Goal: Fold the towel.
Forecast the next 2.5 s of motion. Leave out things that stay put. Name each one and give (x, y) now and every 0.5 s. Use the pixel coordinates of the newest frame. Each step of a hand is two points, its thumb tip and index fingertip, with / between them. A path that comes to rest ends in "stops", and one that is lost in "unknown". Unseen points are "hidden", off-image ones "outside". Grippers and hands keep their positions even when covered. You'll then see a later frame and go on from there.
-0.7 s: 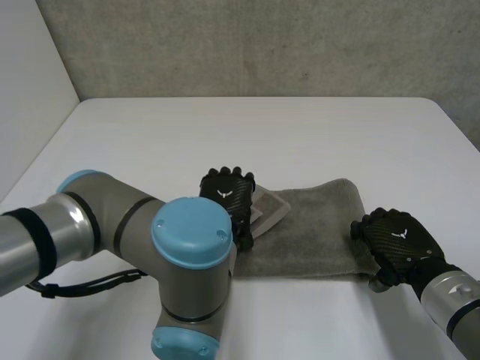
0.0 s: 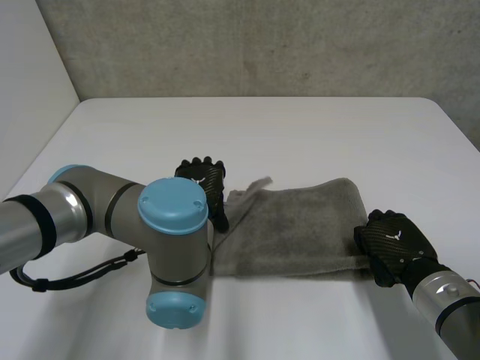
gray towel: (286, 232) (275, 232) (254, 229) (236, 230) (231, 232) (231, 232)
left hand: (223, 228)/(220, 164) (211, 236)/(207, 169) (158, 208)/(146, 144) (142, 199)/(130, 139) (168, 207)/(165, 147) (208, 220)/(217, 157)
right hand: (377, 275)/(359, 238) (363, 257)/(343, 220) (282, 241)/(260, 208) (201, 252)/(176, 225) (218, 262)/(193, 221) (290, 258)/(268, 188)

